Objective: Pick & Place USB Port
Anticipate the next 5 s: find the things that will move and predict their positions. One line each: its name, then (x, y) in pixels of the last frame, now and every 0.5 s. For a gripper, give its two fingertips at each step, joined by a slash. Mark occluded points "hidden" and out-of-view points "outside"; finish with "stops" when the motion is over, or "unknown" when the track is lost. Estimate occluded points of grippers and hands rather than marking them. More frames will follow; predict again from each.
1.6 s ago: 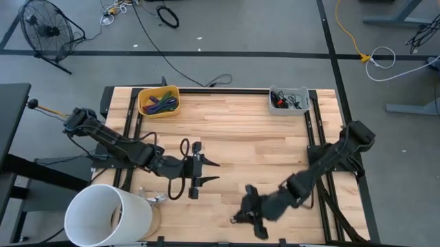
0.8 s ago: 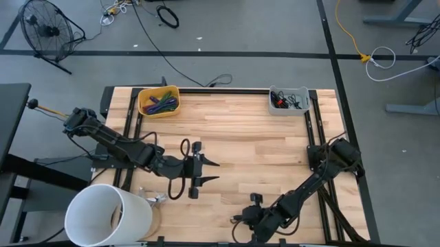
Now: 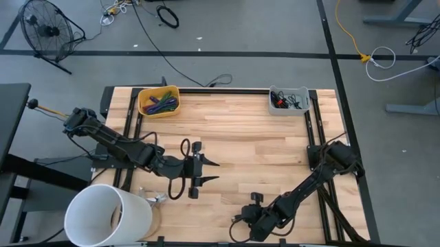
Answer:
black USB adapter: (239, 219) (242, 201) (246, 182) (250, 164) (271, 124) hidden hidden hidden hidden hidden (282, 99)
robot's left gripper: (219, 166)/(219, 176) (219, 166)/(219, 176) (219, 166)/(219, 176) (219, 166)/(219, 176) (219, 166)/(219, 176) (219, 166)/(219, 176) (218, 162)/(218, 172) (219, 158)/(219, 167) (219, 158)/(219, 167) (218, 143)/(219, 152) (197, 130)/(200, 138)
robot's right gripper: (245, 220)/(245, 215) (244, 218)/(244, 215) (242, 213)/(242, 213) (252, 166)/(252, 166) (270, 126)/(270, 126) (285, 107)/(285, 107) (287, 97)/(287, 97) (286, 94)/(287, 94) (280, 94)/(286, 92) (253, 106)/(253, 102) (251, 142)/(250, 136)

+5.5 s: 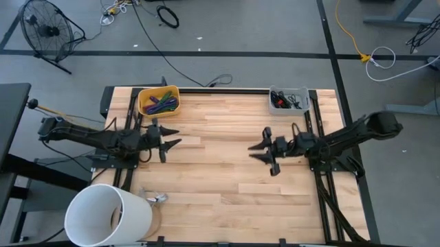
robot's left gripper: (180, 131)/(182, 138) (177, 136)/(179, 143) (177, 136)/(179, 143) (177, 138)/(178, 145) (177, 138)/(178, 145) (172, 132)/(174, 139) (170, 130)/(171, 137) (170, 130)/(171, 137) (170, 130)/(172, 137) (170, 129)/(171, 136) (170, 127)/(171, 134)
robot's right gripper: (250, 154)/(249, 148) (240, 155)/(241, 150) (258, 151)/(258, 146) (257, 151)/(257, 147) (258, 151)/(258, 146) (275, 137)/(274, 133) (317, 112)/(314, 108) (333, 102)/(329, 99) (282, 126)/(283, 122) (274, 137)/(275, 133) (275, 155)/(275, 150)

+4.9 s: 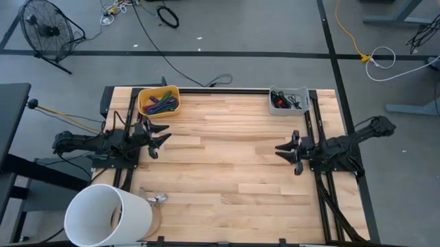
robot's right gripper: (275, 152)/(275, 147) (275, 157)/(275, 152) (274, 147)/(274, 143) (273, 137)/(275, 133) (281, 151)/(279, 145) (278, 151)/(277, 145) stops

